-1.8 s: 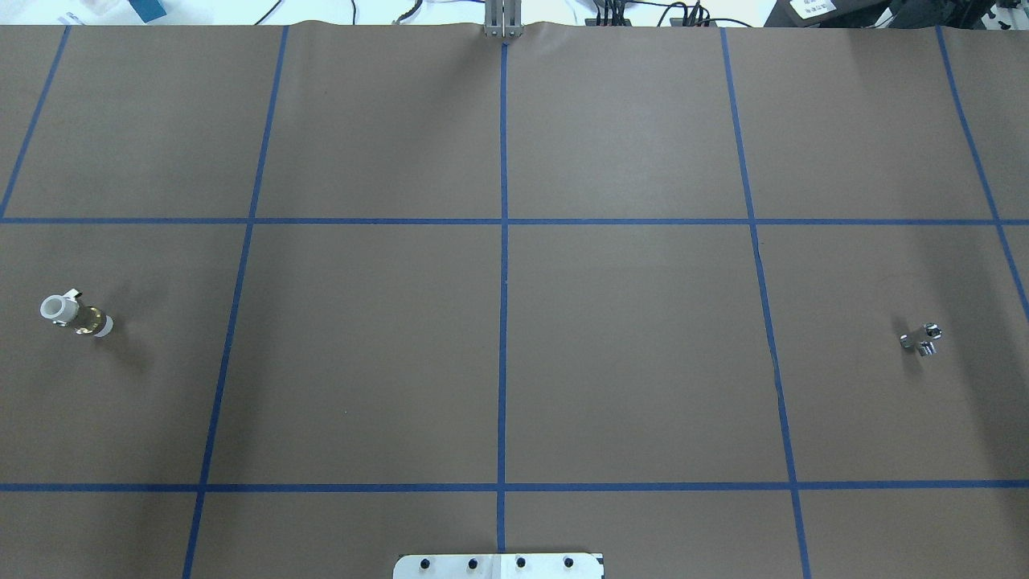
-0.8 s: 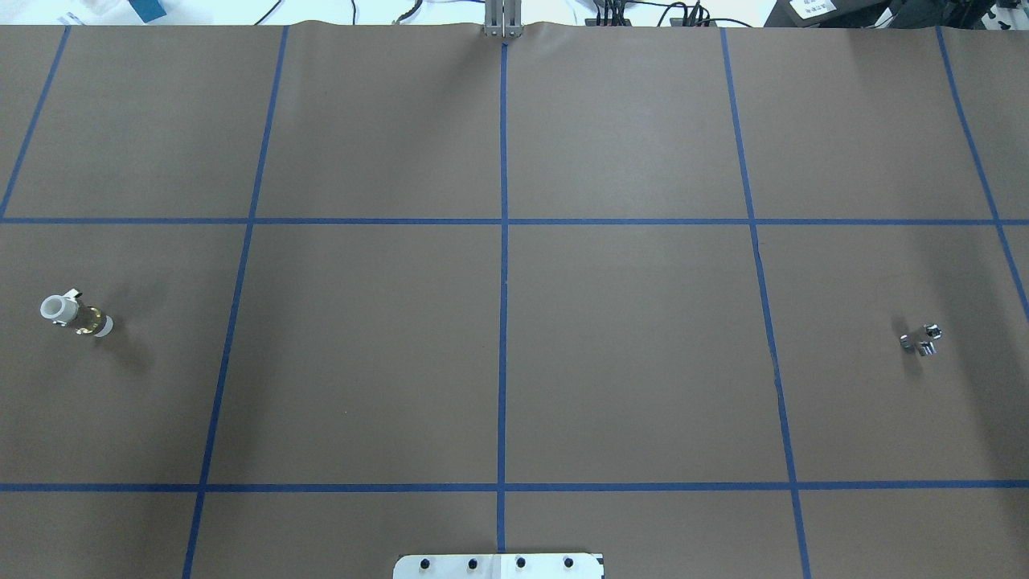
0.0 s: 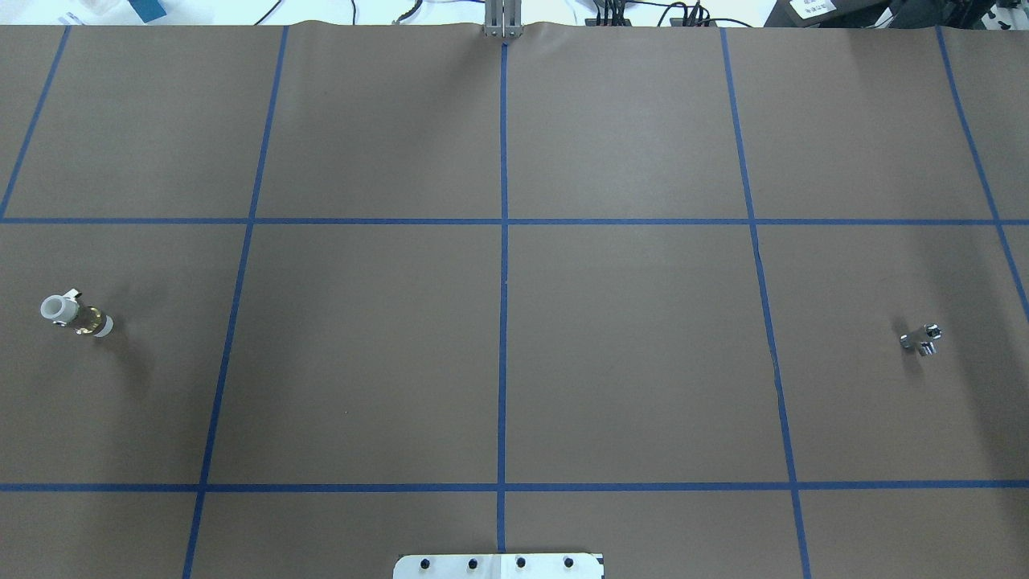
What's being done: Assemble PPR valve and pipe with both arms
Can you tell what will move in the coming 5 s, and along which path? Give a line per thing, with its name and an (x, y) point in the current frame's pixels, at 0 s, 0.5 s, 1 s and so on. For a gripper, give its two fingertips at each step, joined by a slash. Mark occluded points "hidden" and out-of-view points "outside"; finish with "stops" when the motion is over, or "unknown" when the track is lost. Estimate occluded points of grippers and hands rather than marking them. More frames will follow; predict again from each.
white and brass PPR valve: (77, 315) (77, 315) (77, 315) (77, 315) (78, 315) (86, 311) (107, 303) (212, 300) (350, 318) (440, 322) (501, 326)
robot's left gripper: outside outside/(50, 277) (25, 295)/(85, 307) (34, 306)/(93, 319) (49, 316)/(104, 329) (71, 321)/(98, 327) (86, 310)/(114, 316) (194, 299)/(222, 301) (366, 330)/(396, 328) (481, 332)/(511, 328) (496, 334)/(525, 331)

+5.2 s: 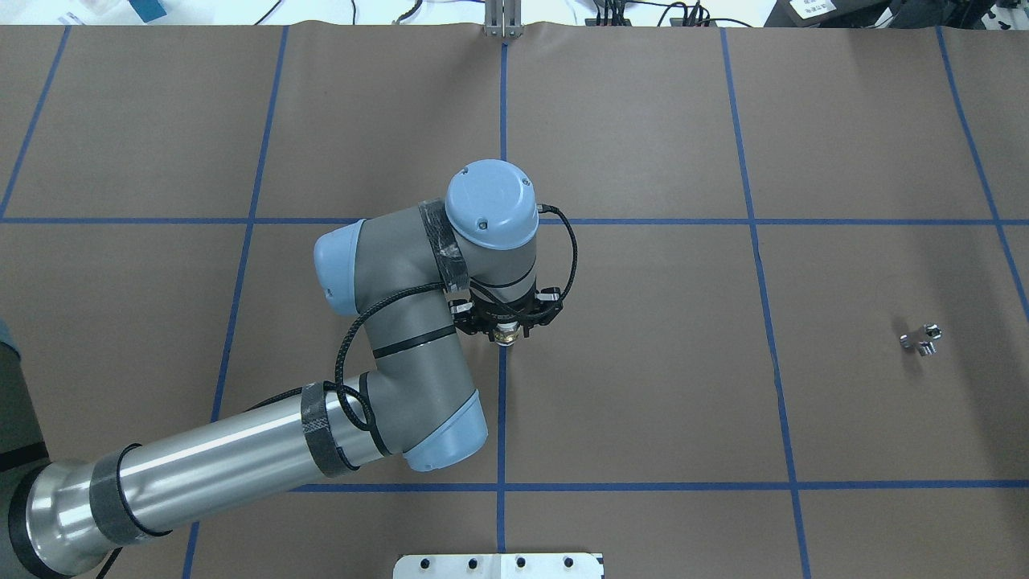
chrome pipe fitting: (921, 339) (921, 339) (921, 339) (921, 339) (921, 339) (921, 339) (921, 339) (921, 339) (921, 339) (908, 329) (888, 314)
robot's left gripper: (496, 335)/(526, 331) (495, 337)/(527, 333) (489, 334)/(544, 328) (456, 312)/(523, 306) (338, 312)/(410, 318) (156, 272)/(226, 296) outside/(39, 257) outside/(16, 251) stops
robot's right gripper: outside outside outside outside outside outside (989, 298)/outside (933, 327)/(994, 333) (905, 333)/(962, 335) (901, 338)/(950, 339) (911, 339)/(928, 339)

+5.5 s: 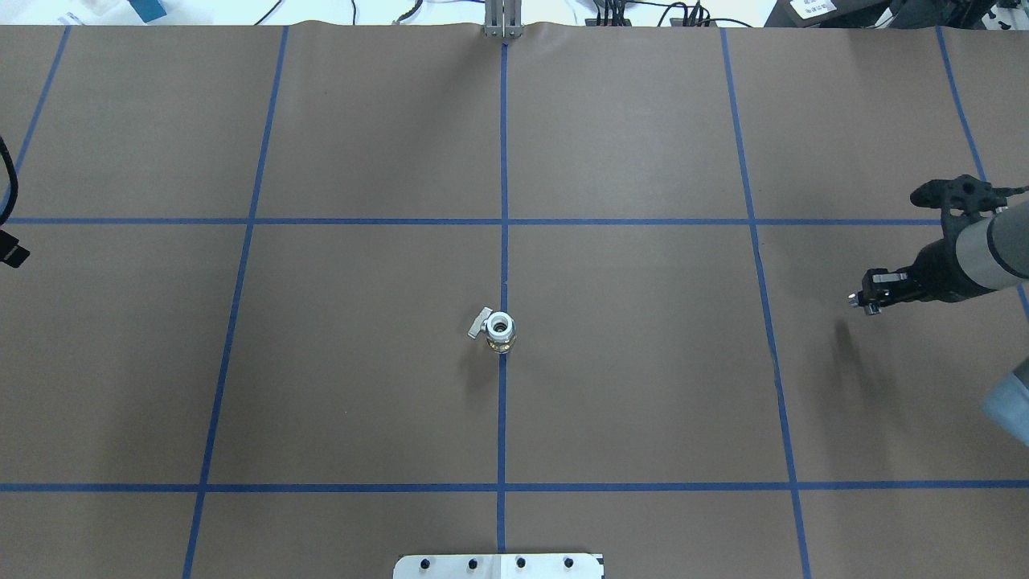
chrome pipe fitting: (868, 299) (788, 269) (681, 262) (600, 279) (524, 294) (495, 299) (495, 312) (496, 321) stops
robot's left gripper: outside/(19, 259) outside outside outside stops
robot's right gripper: (861, 302)/(878, 302) (784, 266)/(801, 269) (669, 258)/(688, 263) (579, 280)/(599, 286) (508, 293)/(527, 300) (484, 295)/(503, 302) (488, 307)/(507, 314) (486, 321)/(505, 327) stops

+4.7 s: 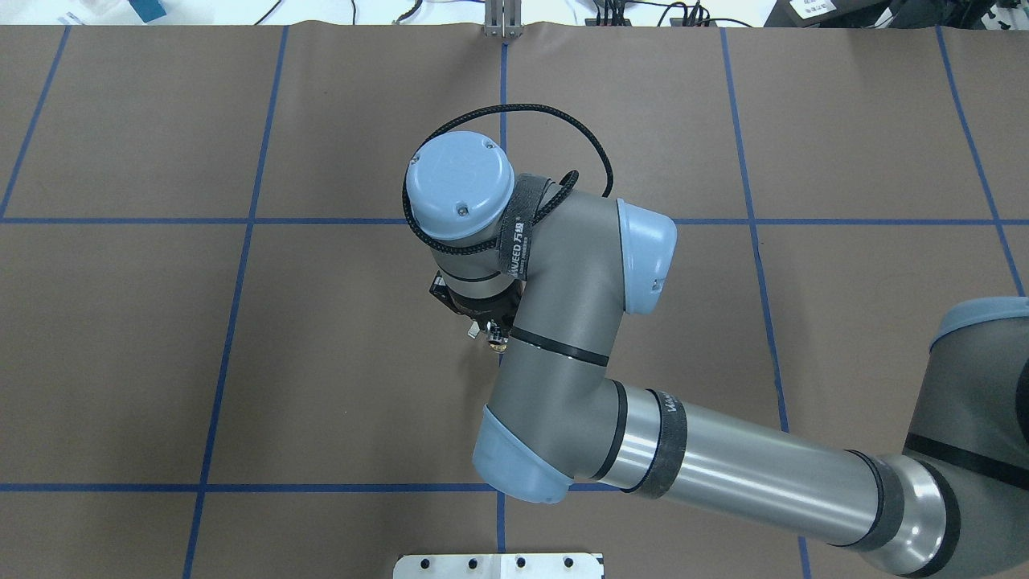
robot's right gripper: (485, 325)/(504, 332) (485, 324)/(504, 330) (484, 321)/(503, 327) (484, 320)/(503, 326) (486, 325)/(505, 331) (483, 324)/(503, 330) (469, 309)/(527, 326) (472, 287)/(537, 305) (577, 191)/(649, 207) (743, 142)/(818, 141) (928, 150)/(1001, 134)

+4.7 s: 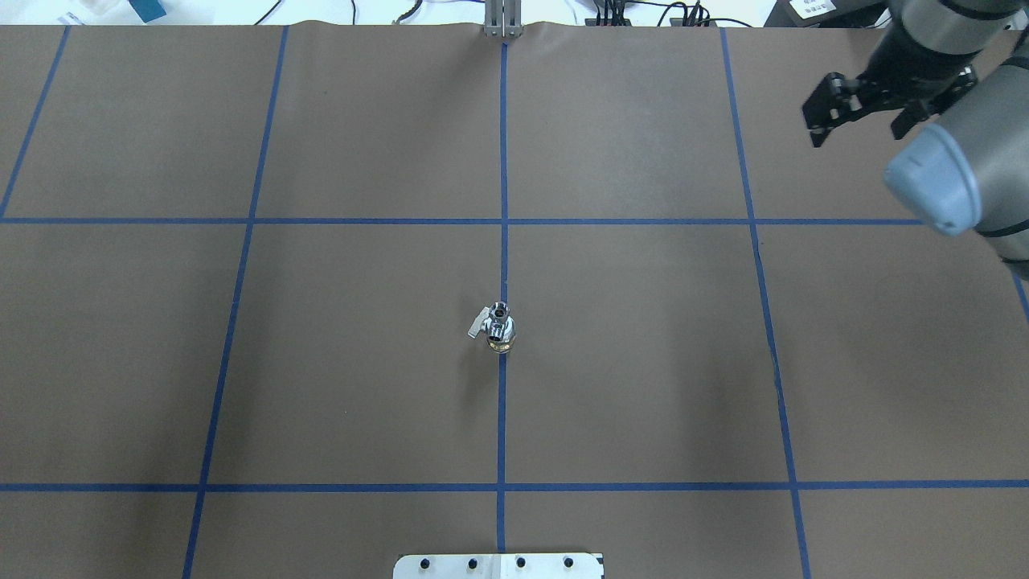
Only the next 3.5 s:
robot's right gripper: (815, 142)/(889, 134) (994, 164)/outside outside outside outside outside stops

